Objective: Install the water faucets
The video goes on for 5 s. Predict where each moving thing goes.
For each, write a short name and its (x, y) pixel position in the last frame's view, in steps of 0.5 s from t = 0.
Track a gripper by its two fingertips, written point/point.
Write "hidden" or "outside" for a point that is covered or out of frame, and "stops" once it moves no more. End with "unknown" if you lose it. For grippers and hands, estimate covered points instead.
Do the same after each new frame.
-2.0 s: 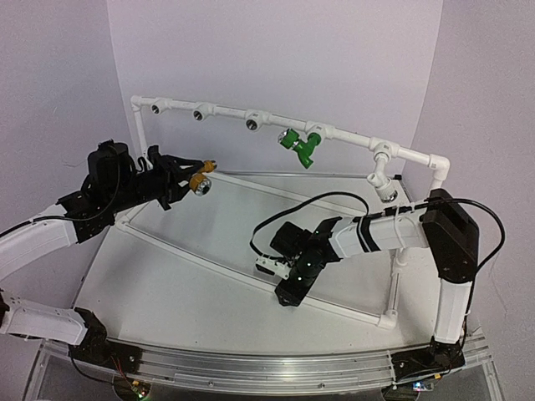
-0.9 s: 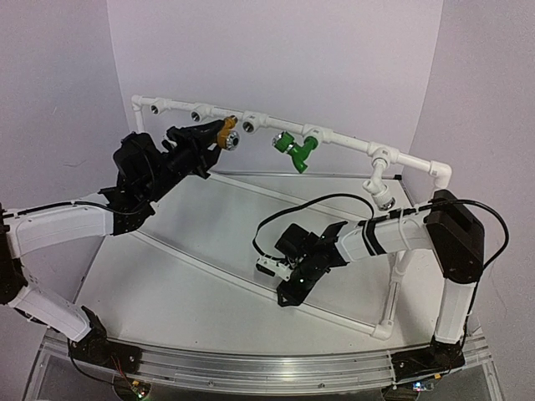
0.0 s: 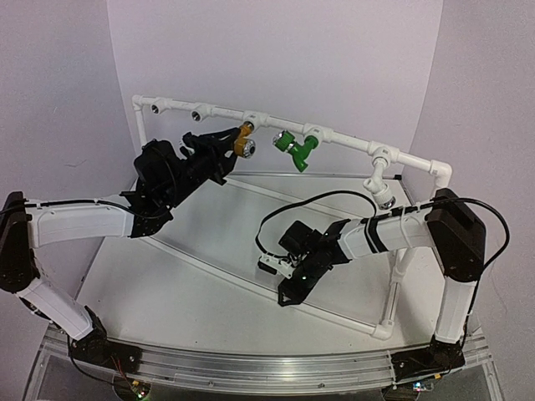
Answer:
orange faucet: (241, 140) (238, 140) (243, 135) (245, 131) (246, 128) (241, 136) (237, 140) (245, 143) stops
left gripper: (240, 129)/(239, 139) (237, 127)/(237, 137) (241, 123)/(241, 133) (243, 119)/(243, 129) (244, 116)/(245, 126) (238, 123)/(239, 133) (234, 126)/(236, 136) (241, 131)/(243, 140) stops

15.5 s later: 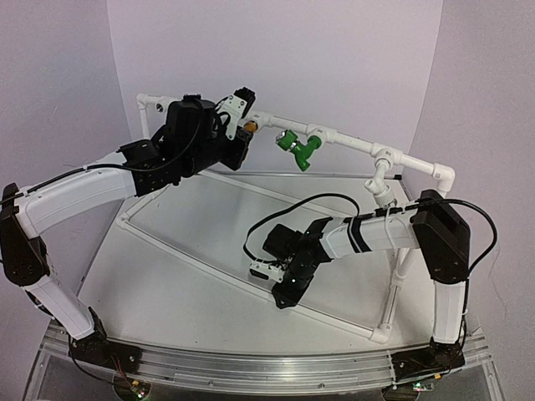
orange faucet: (241, 140) (240, 139) (240, 139) hidden hidden hidden hidden hidden hidden (243, 211) (243, 211)
white faucet: (380, 185) (380, 185) (380, 185) (380, 186) (380, 186) (380, 186) (380, 186) (378, 188) (377, 189) (380, 187) (386, 173)
left gripper: (244, 126)/(252, 134) (244, 127)/(252, 136) (245, 127)/(252, 137) (245, 127)/(251, 138) (245, 128)/(249, 139) (245, 130)/(248, 140) (244, 131)/(247, 142) (238, 147)/(242, 156) (204, 167)/(209, 170) (182, 201)/(188, 205) (194, 235)/(199, 241)
right gripper: (279, 308)/(286, 298) (279, 308)/(286, 298) (279, 308)/(286, 298) (279, 308)/(286, 298) (279, 308)/(286, 298) (279, 308)/(286, 298) (279, 308)/(286, 298) (279, 308)/(286, 298) (278, 308)/(285, 298) (283, 308)/(289, 298) (302, 299)/(302, 287)

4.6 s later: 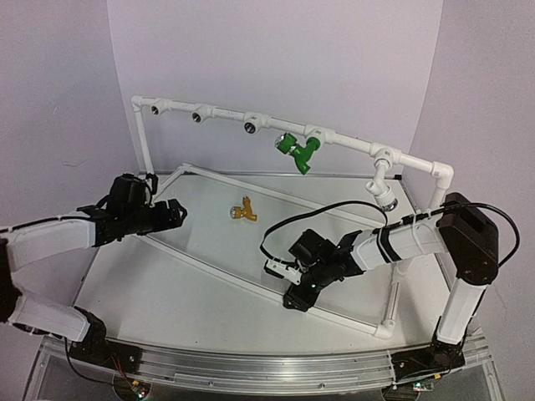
white pipe frame: (287, 211) (286, 201) (285, 190) (285, 190) (284, 189) (284, 189) (276, 194) (266, 202) stops
green faucet: (298, 151) (307, 141) (317, 131) (317, 130) (318, 130) (318, 129) (324, 138) (333, 147) (336, 150) stops
white faucet: (381, 186) (386, 170) (391, 155) (391, 153) (391, 152) (391, 151) (397, 155) (404, 160) stops
left gripper: (181, 208)/(186, 213) (196, 239)/(201, 245) (211, 271)/(217, 277) (203, 244)/(206, 256) (195, 218)/(196, 234) (194, 214)/(192, 233) (194, 237)/(193, 258) (209, 236)/(211, 249) (229, 217)/(232, 223) (236, 216)/(240, 222) (241, 215)/(246, 223)
right gripper: (285, 307)/(291, 297) (305, 298)/(304, 285) (325, 288)/(317, 273) (314, 285)/(308, 271) (302, 281)/(299, 270) (294, 279)/(292, 269) (288, 277)/(286, 269) (288, 275)/(286, 270) (292, 274)/(289, 269) (294, 273)/(292, 268) (296, 270)/(293, 265)

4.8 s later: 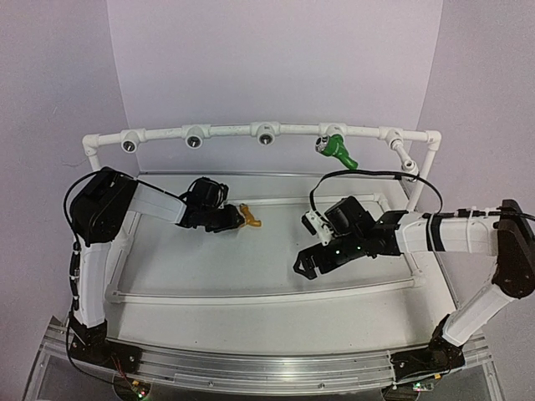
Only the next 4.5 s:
orange faucet: (247, 218) (249, 218) (250, 219) (252, 219) (254, 219) (255, 230) (273, 221) (277, 224) (276, 224) (270, 246)
left gripper: (240, 215)/(245, 222) (243, 216)/(248, 223) (247, 218)/(252, 225) (250, 219)/(255, 226) (250, 220)/(255, 227) (250, 233)/(254, 240) (265, 231)/(274, 240) (268, 237)/(280, 246) (267, 237)/(280, 247) (229, 211)/(250, 224)
right gripper: (296, 272)/(293, 267) (295, 267)/(293, 262) (295, 263)/(293, 258) (294, 259)/(293, 253) (296, 256)/(295, 251) (288, 259)/(287, 254) (276, 231)/(279, 225) (273, 225)/(280, 220) (272, 224)/(279, 220) (266, 249)/(280, 246)

